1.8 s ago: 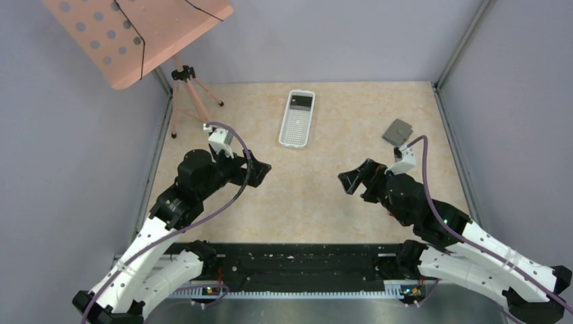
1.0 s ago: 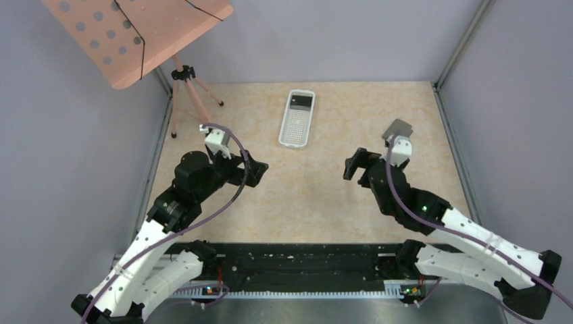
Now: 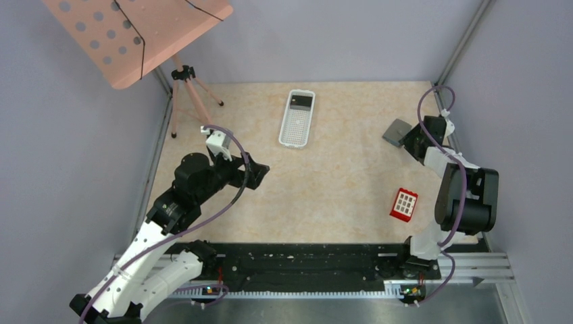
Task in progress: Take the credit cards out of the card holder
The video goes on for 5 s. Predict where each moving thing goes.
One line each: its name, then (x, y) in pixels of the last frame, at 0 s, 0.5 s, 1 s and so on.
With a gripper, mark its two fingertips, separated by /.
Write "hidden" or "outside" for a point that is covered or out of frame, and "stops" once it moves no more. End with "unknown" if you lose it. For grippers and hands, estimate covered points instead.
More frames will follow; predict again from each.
grey card holder: (397, 132) (397, 132) (397, 132) (396, 132) (396, 132) (396, 132) (394, 132) (383, 142) (352, 175) (334, 195) (331, 192)
robot's left gripper: (245, 160)/(268, 167) (247, 162)/(269, 168) (248, 162)/(270, 168) (248, 162)/(270, 168) (249, 162)/(271, 168) (249, 162)/(271, 168) (250, 163)/(272, 169) (247, 162)/(270, 167) (252, 171)/(273, 172) (279, 193)/(294, 189) (308, 191)/(319, 187)
robot's right gripper: (402, 142)/(410, 149) (399, 138)/(404, 145) (402, 139)/(405, 143) (399, 140)/(400, 143) (398, 141)/(400, 145) (397, 138)/(399, 141) (396, 141)/(396, 141) (387, 148)/(387, 148) (349, 185)/(349, 185) (342, 200)/(342, 200) (338, 199)/(338, 199)

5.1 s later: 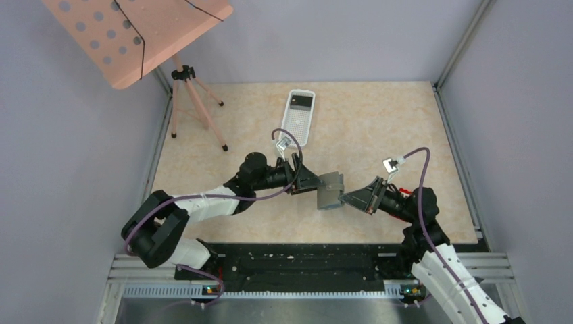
grey card holder: (330, 191) (328, 191) (313, 197) (302, 205) (298, 210) (297, 211) (297, 211) (298, 211) (300, 210) (306, 209) (306, 209)
robot's left gripper: (317, 187)/(325, 182) (323, 180)/(323, 180) (307, 189)/(307, 189) (296, 200)/(296, 200) (293, 203)/(293, 203) (292, 204)/(292, 204) (292, 204)/(292, 204) (291, 204)/(291, 204) (279, 199)/(296, 195) (287, 199)/(307, 199) (289, 200)/(310, 201)
robot's right gripper: (339, 196)/(339, 196) (339, 199)/(339, 199) (338, 193)/(343, 195) (309, 203)/(317, 204) (295, 202)/(304, 203) (296, 207)/(301, 208) (303, 207)/(303, 207) (313, 209)/(313, 209) (325, 210)/(325, 210) (322, 206)/(322, 206) (322, 206)/(322, 206)

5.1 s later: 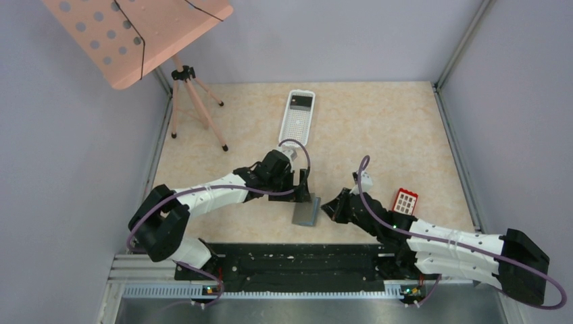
grey card holder: (306, 209) (307, 209) (302, 209) (294, 207) (293, 206) (293, 205) (295, 206) (304, 204) (310, 204) stops
robot's left gripper: (289, 200)/(310, 201) (296, 203)/(317, 206) (291, 203)/(307, 206) (284, 201)/(298, 202) (278, 200)/(297, 202) (264, 197)/(281, 195) (265, 199)/(283, 197) (280, 201)/(301, 203) (291, 200)/(311, 202) (293, 198)/(310, 201) (290, 200)/(296, 201)
robot's right gripper: (322, 206)/(322, 206) (320, 204)/(320, 204) (325, 206)/(325, 206) (339, 208)/(339, 208) (328, 210)/(338, 212) (302, 198)/(315, 201) (314, 204)/(314, 204) (320, 199)/(320, 199) (325, 201)/(325, 201) (327, 200)/(327, 200) (338, 198)/(338, 198)

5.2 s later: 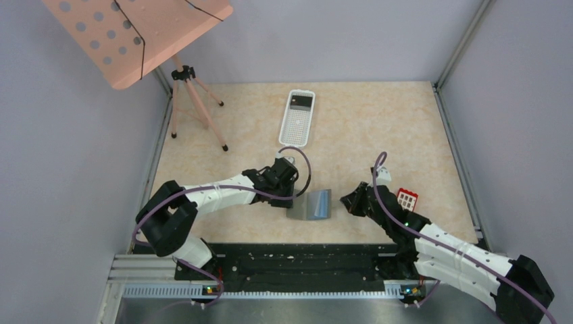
grey card holder: (310, 204) (314, 206) (316, 208) (318, 210) (320, 211) (321, 211) (318, 211) (313, 209) (314, 210) stops
robot's left gripper: (287, 205)/(292, 206) (291, 211)/(294, 211) (294, 211)/(296, 212) (296, 214)/(297, 214) (298, 216)/(299, 216) (298, 216)/(299, 216) (298, 216)/(300, 216) (292, 207)/(295, 207) (294, 209)/(295, 209) (297, 215)/(297, 215) (298, 216)/(298, 216)
robot's right gripper: (342, 198)/(342, 198) (338, 192)/(346, 194) (329, 193)/(340, 195) (329, 203)/(339, 206) (327, 204)/(337, 207) (324, 204)/(333, 207) (315, 205)/(324, 208) (313, 208)/(320, 210) (320, 203)/(330, 206) (323, 206)/(333, 209) (325, 207)/(336, 210)

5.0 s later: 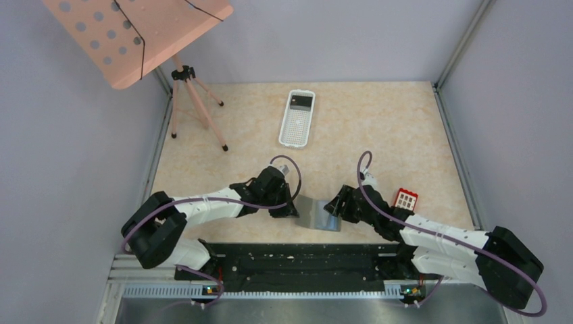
robot's left gripper: (298, 216)/(298, 216) (298, 216)/(298, 216) (300, 216)/(300, 216) (298, 217)/(302, 215) (292, 210)/(302, 207) (287, 211)/(297, 208) (288, 208)/(299, 206) (295, 209)/(303, 208) (288, 204)/(296, 202) (288, 204)/(296, 202) (300, 209)/(302, 208)
robot's right gripper: (325, 207)/(335, 210) (323, 207)/(333, 210) (316, 206)/(324, 209) (312, 209)/(316, 211) (311, 210)/(316, 212) (308, 207)/(312, 208) (313, 205)/(318, 206) (317, 206)/(324, 208) (309, 206)/(312, 207) (313, 212)/(314, 212) (311, 211)/(312, 211)

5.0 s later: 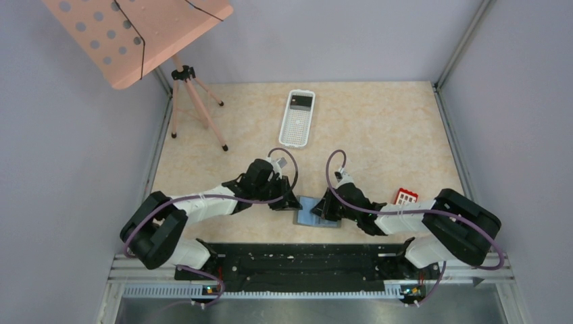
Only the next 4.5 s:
robot's left gripper: (300, 208)/(302, 207) (300, 217)/(301, 217) stops
robot's right gripper: (311, 211)/(312, 211) (318, 207)/(322, 208) (332, 209)/(339, 211) (334, 211)/(341, 213) (333, 212)/(339, 213) (333, 212)/(336, 213) (325, 210)/(329, 211) (319, 212)/(323, 213) stops

